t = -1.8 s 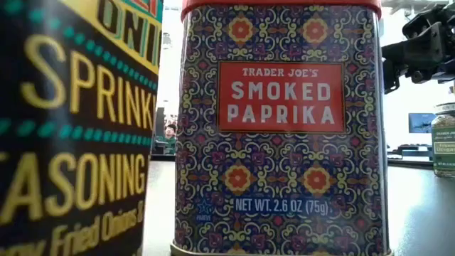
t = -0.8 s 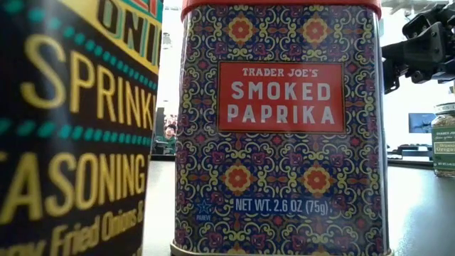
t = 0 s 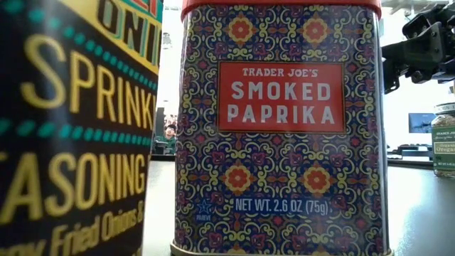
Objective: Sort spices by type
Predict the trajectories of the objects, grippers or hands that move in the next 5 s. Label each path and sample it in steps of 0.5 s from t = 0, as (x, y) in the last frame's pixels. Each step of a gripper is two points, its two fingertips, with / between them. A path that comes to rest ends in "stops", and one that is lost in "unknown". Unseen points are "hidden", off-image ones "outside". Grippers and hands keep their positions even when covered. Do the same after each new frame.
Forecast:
robot's right gripper: (376, 55)/(356, 72) (376, 55)/(356, 72) (376, 55)/(356, 72) (376, 55)/(356, 72) (376, 55)/(356, 72) (376, 53)/(356, 71) (375, 40)/(356, 59) (360, 15)/(353, 33) (353, 34)/(365, 50) (360, 47)/(376, 59) (377, 60)/(400, 70)

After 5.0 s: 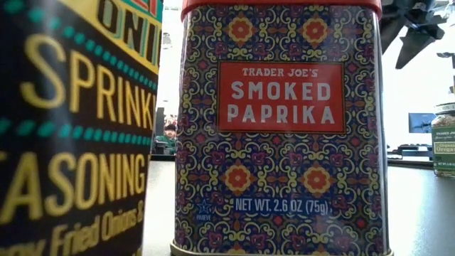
glass oregano jar with green label: (449, 140) (449, 140) (449, 140) (449, 140) (448, 139) (446, 133) (443, 127) (441, 122) hidden hidden hidden
robot's right gripper: (377, 60)/(400, 70) (396, 75)/(426, 83) (422, 99)/(452, 102) (434, 122)/outside (443, 132)/outside (446, 132)/outside (450, 132)/outside (430, 91)/(436, 97) outside outside outside

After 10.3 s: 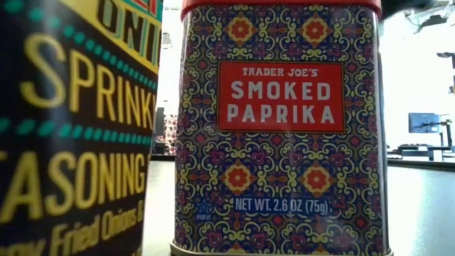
robot's left gripper: (118, 68)/(96, 51) (118, 68)/(96, 51) (121, 70)/(103, 52) (124, 40)/(112, 17) (146, 39)/(141, 20) (173, 40)/(178, 22) (150, 62)/(155, 52) (126, 76)/(114, 68) (123, 78)/(109, 71) (124, 79)/(116, 70) (125, 80)/(119, 73)
robot's right gripper: (346, 2)/(350, 31) (293, 23)/(308, 45) (286, 27)/(307, 50) (316, 22)/(337, 47) (393, 20)/(411, 40) (396, 41)/(397, 70) (371, 55)/(373, 81) (357, 65)/(363, 87) (352, 68)/(360, 89) stops

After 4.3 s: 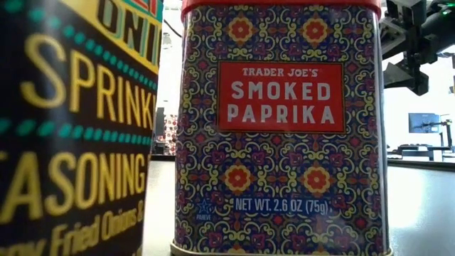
robot's left gripper: (125, 78)/(115, 70) (125, 80)/(118, 72) (126, 80)/(121, 73) (122, 90)/(108, 83) (111, 109)/(94, 104) (104, 112)/(86, 105) (103, 112)/(84, 105) (102, 111)/(85, 105) (97, 110)/(84, 105) (103, 105)/(94, 100) (139, 65)/(142, 58)

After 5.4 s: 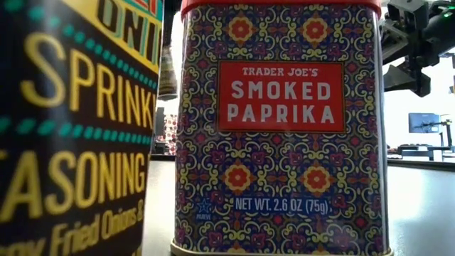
robot's left gripper: (168, 47)/(173, 37) (209, 32)/(219, 16) (229, 55)/(243, 40) (230, 85)/(245, 76) (232, 88)/(247, 80) (233, 98)/(249, 90) (236, 98)/(252, 90) (234, 99)/(251, 91) (233, 100)/(253, 92) (230, 99)/(251, 89) (227, 86)/(247, 75)
robot's right gripper: (355, 73)/(362, 92) (359, 78)/(366, 97) (368, 85)/(374, 103) (370, 86)/(375, 104) (370, 86)/(375, 104) (371, 85)/(376, 104) (373, 88)/(378, 106) stops

